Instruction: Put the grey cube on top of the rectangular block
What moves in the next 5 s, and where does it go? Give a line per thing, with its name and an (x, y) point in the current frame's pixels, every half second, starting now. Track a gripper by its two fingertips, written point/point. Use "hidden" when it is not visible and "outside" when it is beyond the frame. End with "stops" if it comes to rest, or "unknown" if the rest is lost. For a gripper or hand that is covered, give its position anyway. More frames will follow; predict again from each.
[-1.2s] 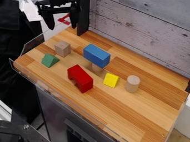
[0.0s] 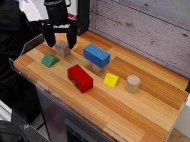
grey wooden cube: (63, 49) (63, 49) (60, 48) (59, 44) (57, 31) (54, 33) (62, 50) (72, 55) (76, 53) (80, 49) (87, 36)
black robot gripper: (52, 47)/(71, 49) (49, 48)/(68, 50) (46, 52)/(65, 54) (49, 50)/(66, 52) (50, 39)/(65, 40) (45, 43)/(61, 44) (52, 60)/(69, 64) (62, 64)/(79, 69) (66, 62)/(83, 67) (71, 58)/(87, 62) (77, 45)/(94, 50)

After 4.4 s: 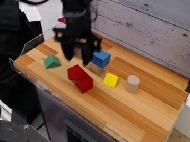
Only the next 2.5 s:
grey wooden cube: (79, 52) (86, 39) (91, 33) (93, 37) (95, 41) (97, 45)
black robot gripper: (69, 60)/(85, 65) (76, 48)/(92, 53) (81, 42)/(97, 47) (82, 45)/(98, 50) (84, 49)/(101, 54) (86, 52)/(103, 57)

